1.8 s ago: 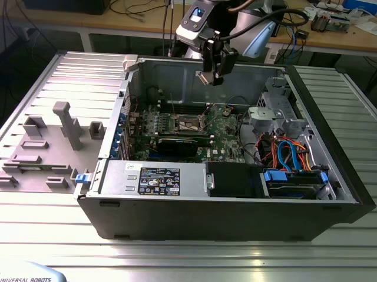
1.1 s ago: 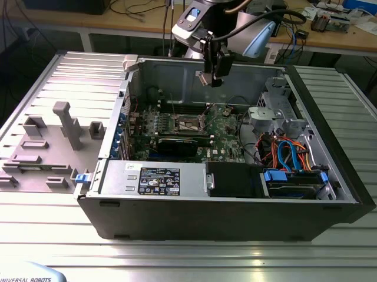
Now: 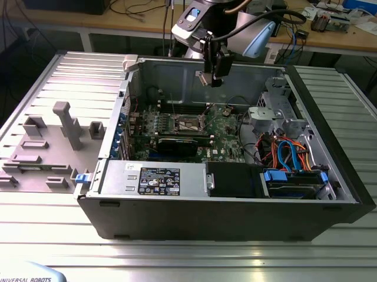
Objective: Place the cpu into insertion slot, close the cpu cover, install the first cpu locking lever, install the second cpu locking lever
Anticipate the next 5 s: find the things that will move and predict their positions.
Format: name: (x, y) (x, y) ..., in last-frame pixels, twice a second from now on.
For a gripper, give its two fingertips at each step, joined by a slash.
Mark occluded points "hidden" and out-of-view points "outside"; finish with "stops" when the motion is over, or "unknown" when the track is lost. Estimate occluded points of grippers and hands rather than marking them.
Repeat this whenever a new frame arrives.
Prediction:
silver CPU chip: (209, 78) (208, 78) (208, 80) (207, 84) (205, 86) (203, 86) stops
gripper: (214, 86)/(209, 74) (214, 86)/(208, 74) (211, 88)/(205, 76) (209, 91)/(205, 80) (207, 93)/(203, 82) (203, 94)/(200, 82) stops

